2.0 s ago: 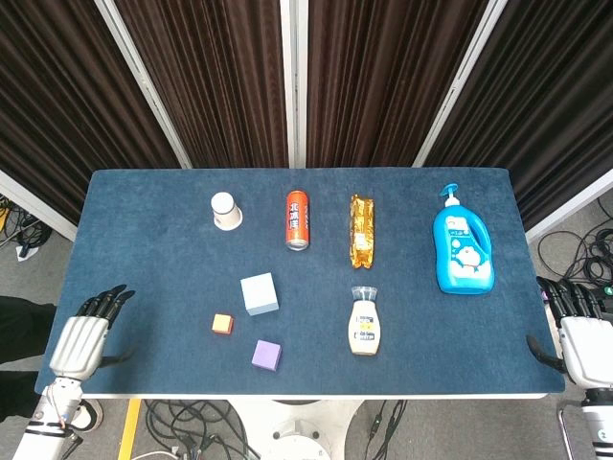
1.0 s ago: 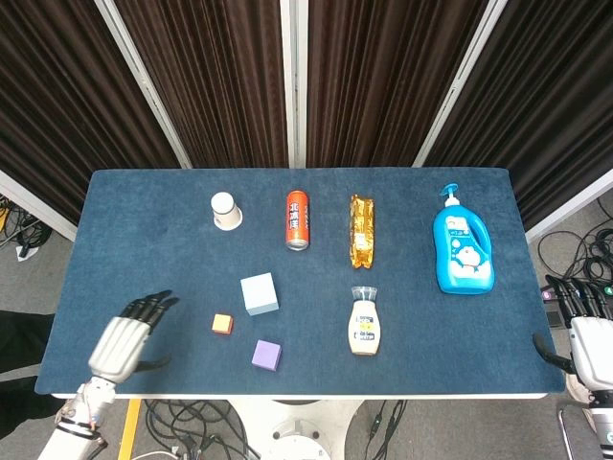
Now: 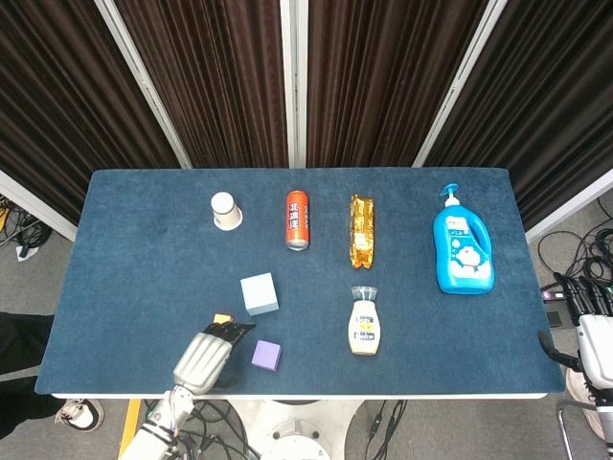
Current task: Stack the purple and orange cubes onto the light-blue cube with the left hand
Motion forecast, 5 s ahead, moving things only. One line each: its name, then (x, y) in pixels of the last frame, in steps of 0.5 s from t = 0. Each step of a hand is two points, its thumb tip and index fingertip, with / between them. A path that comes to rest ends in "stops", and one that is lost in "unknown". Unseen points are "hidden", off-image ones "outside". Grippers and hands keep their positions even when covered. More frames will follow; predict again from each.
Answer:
purple cube: (266, 356) (266, 356) (266, 355) (247, 345) (202, 321) (216, 286) (243, 284) (250, 286) (256, 286) stops
left robot hand: (237, 381)/(256, 325) (252, 375)/(273, 330) (258, 371)/(278, 332) (237, 361)/(257, 322) (194, 338)/(210, 297) (210, 301)/(222, 263) (239, 298)/(250, 261) (246, 300)/(257, 263) (252, 300)/(261, 264) stops
right robot hand: (540, 333)/(555, 273) (547, 330)/(562, 272) stops

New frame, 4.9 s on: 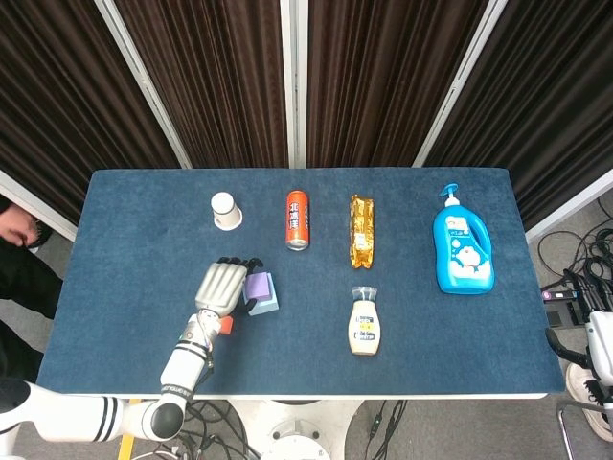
orange cube: (222, 324) (222, 324) (222, 324) (222, 324) (222, 324) (222, 324) (218, 321) (197, 290) (211, 277) (242, 281) (254, 283)
left robot hand: (255, 300)/(262, 265) (257, 305)/(264, 247) (197, 322)/(202, 259) (196, 345)/(202, 286) (219, 339)/(230, 288) (222, 336)/(234, 291) (220, 331)/(230, 290) (199, 300)/(208, 258) (213, 288)/(225, 244) (243, 291)/(257, 247) (256, 293)/(269, 251)

